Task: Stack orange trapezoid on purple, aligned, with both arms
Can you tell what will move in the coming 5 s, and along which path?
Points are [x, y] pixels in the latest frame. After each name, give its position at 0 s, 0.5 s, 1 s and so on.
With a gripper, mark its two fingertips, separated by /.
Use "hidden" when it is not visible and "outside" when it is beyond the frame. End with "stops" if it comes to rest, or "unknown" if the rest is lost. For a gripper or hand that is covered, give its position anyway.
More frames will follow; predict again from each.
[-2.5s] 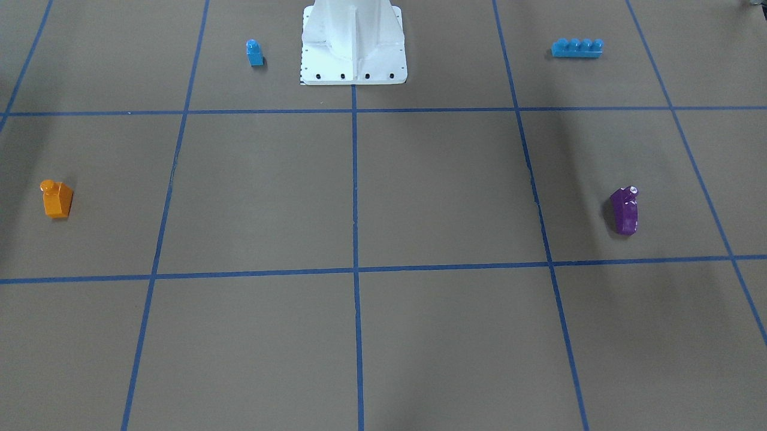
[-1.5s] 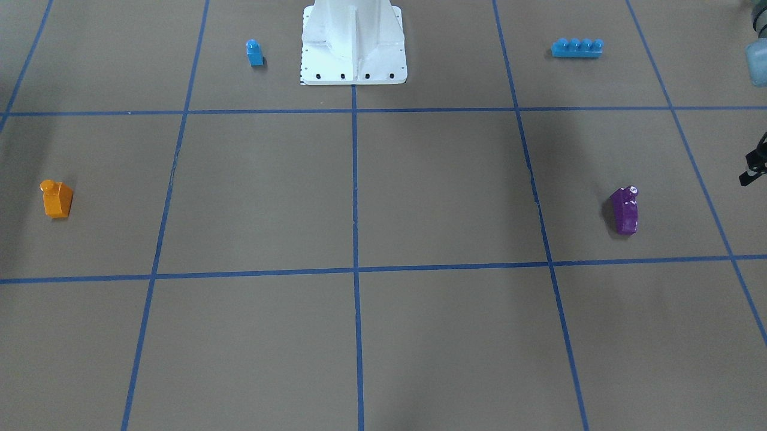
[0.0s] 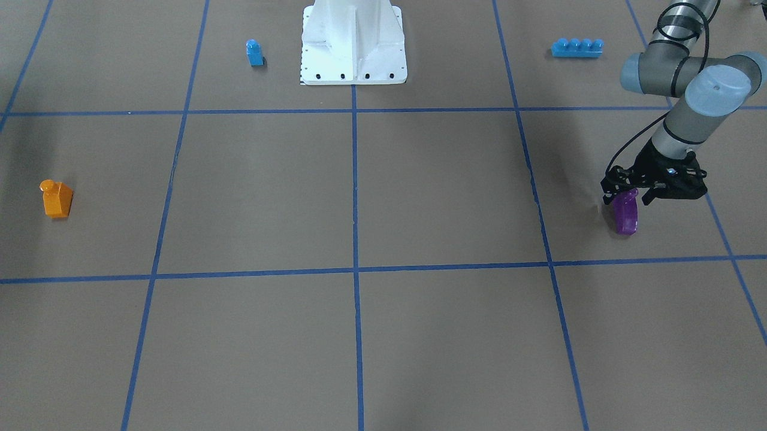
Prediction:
purple trapezoid block: [624, 211] [623, 210] [614, 209] [553, 227] [419, 240] [366, 245] [361, 246] [357, 246] stops
robot's left gripper: [642, 205]/[605, 204] [622, 202]/[608, 201] [607, 203]/[592, 202] [511, 222]/[494, 219] [402, 235]/[386, 231] [369, 236]/[355, 230] [366, 240]/[353, 233] [379, 249]/[343, 231] [387, 258]/[343, 237] [410, 235]/[359, 217] [416, 230]/[365, 212]
robot's right gripper: outside outside outside outside outside outside outside outside outside [40, 184]/outside [76, 185]/[32, 193]

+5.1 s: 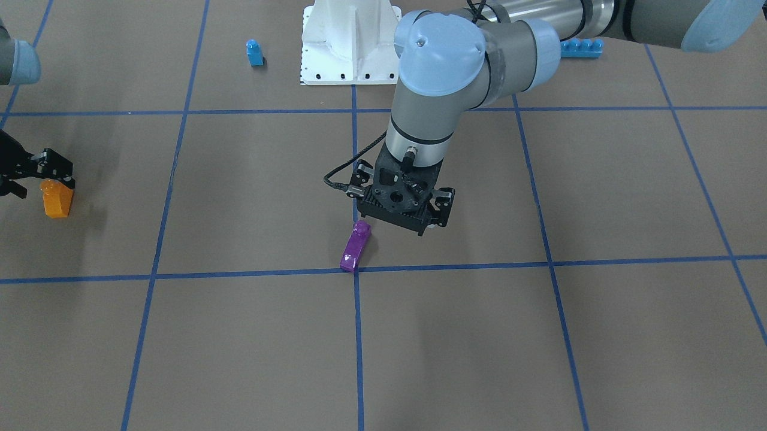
orange trapezoid block: [56, 200] [56, 200] [57, 200] [71, 206] [94, 216] [199, 212] [312, 206] [326, 211] [343, 219] [356, 226] [357, 228]
robot's left gripper: [417, 230]/[366, 213] [425, 229]/[375, 212] [430, 229]/[380, 212] [429, 229]/[380, 212] [472, 241]/[421, 223] [598, 256]/[545, 236] [688, 252]/[635, 233] [710, 244]/[657, 227] stops
robot's right gripper: [79, 185]/[35, 193] [84, 187]/[46, 194] [83, 193]/[53, 198] [79, 196]/[63, 198] [123, 218]/[108, 217] [255, 211]/[237, 209] [350, 207]/[332, 203] [373, 219]/[357, 212] [367, 226]/[354, 217] [370, 230]/[356, 221] [369, 233]/[355, 225]

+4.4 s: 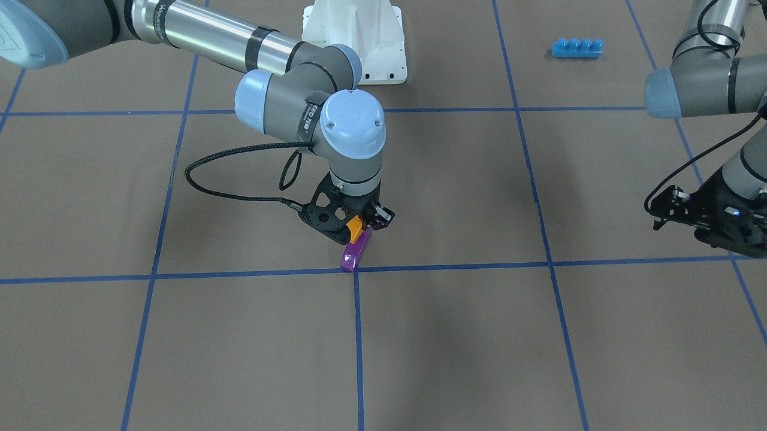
robot's right gripper: [368, 230]/[354, 221] [370, 233]/[356, 224] [371, 233]/[357, 225] [373, 234]/[359, 226] [372, 235]/[358, 227] [372, 236]/[358, 229] [374, 236]/[360, 229] [372, 237]/[358, 230] [375, 237]/[361, 230] [393, 240]/[353, 224] [347, 247]/[300, 234]

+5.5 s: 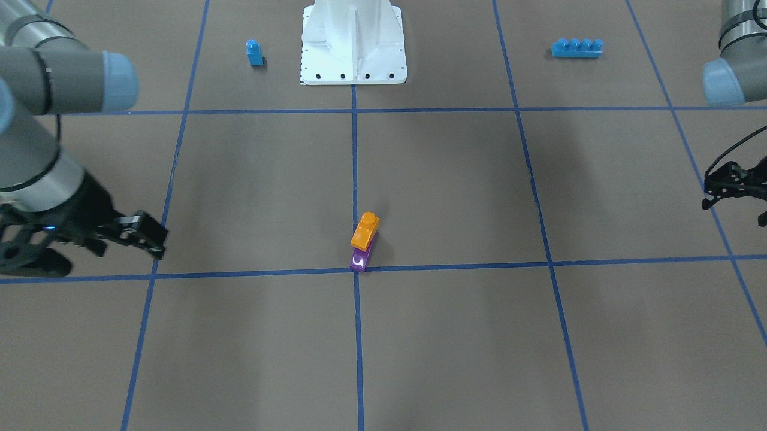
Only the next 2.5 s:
robot's left gripper: [760, 223]/[709, 207] outside outside outside outside outside
robot's right gripper: [155, 257]/[102, 254] outside outside outside outside outside

